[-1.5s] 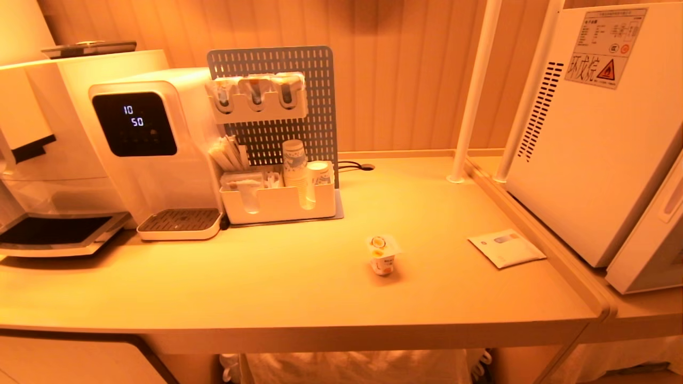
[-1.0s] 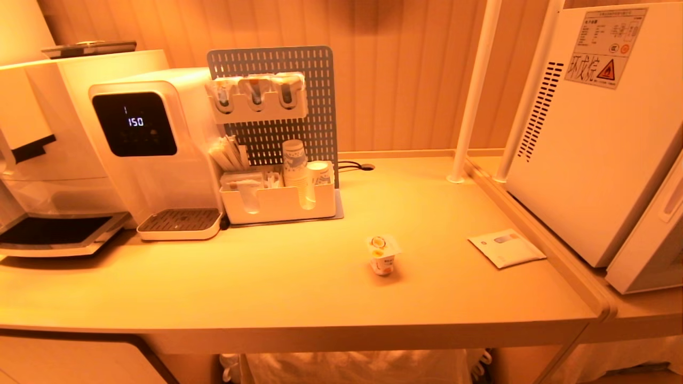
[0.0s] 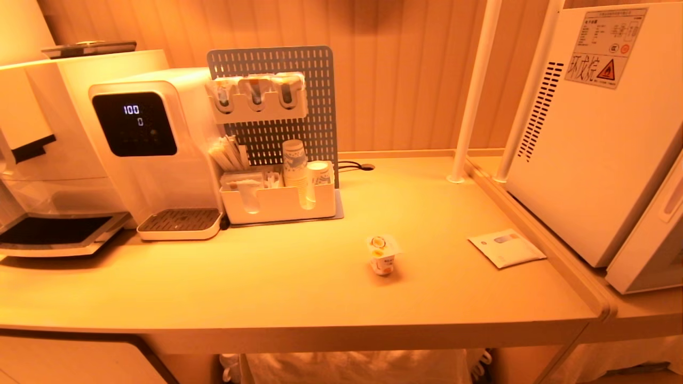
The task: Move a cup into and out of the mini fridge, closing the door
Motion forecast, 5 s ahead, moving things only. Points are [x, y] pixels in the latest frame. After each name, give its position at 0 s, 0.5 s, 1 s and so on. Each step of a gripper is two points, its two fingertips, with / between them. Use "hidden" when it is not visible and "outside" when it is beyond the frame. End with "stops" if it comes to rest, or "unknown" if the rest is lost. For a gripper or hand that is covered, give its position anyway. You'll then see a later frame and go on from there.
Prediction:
robot's right gripper: outside outside outside outside outside outside outside outside outside outside [672, 208]/[674, 208]

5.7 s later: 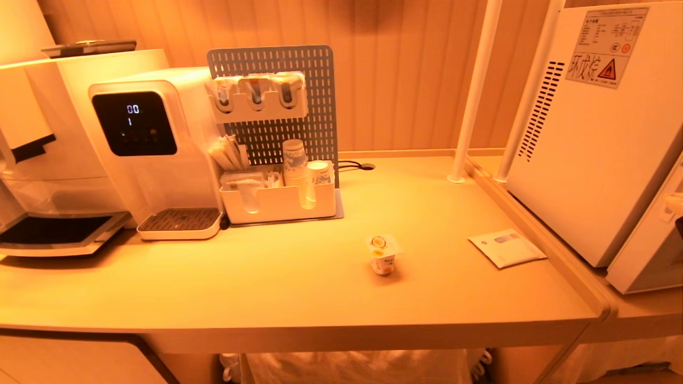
white-framed glass mini fridge door: [656, 244] [656, 244] [656, 243] [655, 241] [653, 238] [655, 241] [658, 256] [662, 271] [667, 288] [671, 302] [673, 305]
robot's right gripper: [671, 207]/[674, 206] outside outside [674, 205]/[677, 204] [666, 195]/[668, 194] outside outside outside outside outside outside

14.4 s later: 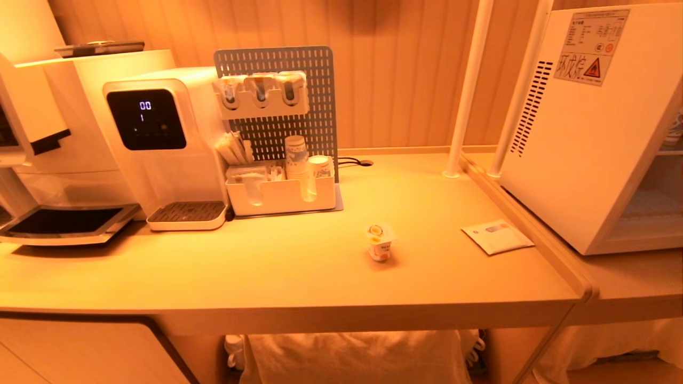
white-framed glass mini fridge door: hidden hidden [679, 217] [672, 219] [662, 224] stops

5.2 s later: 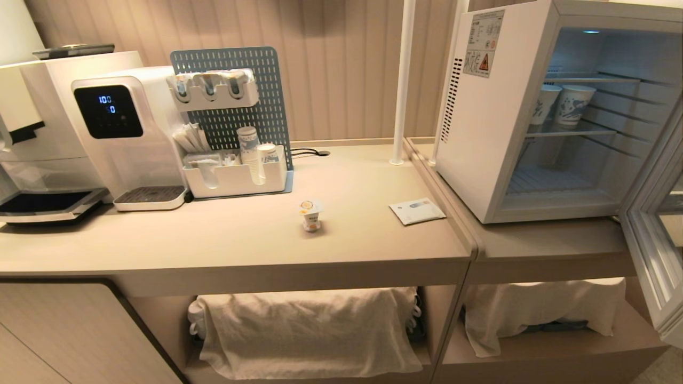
white-framed glass mini fridge door: [658, 221] [658, 221] [658, 221] [658, 221] [659, 217] [660, 212] [661, 208] [662, 205] [659, 216] stops

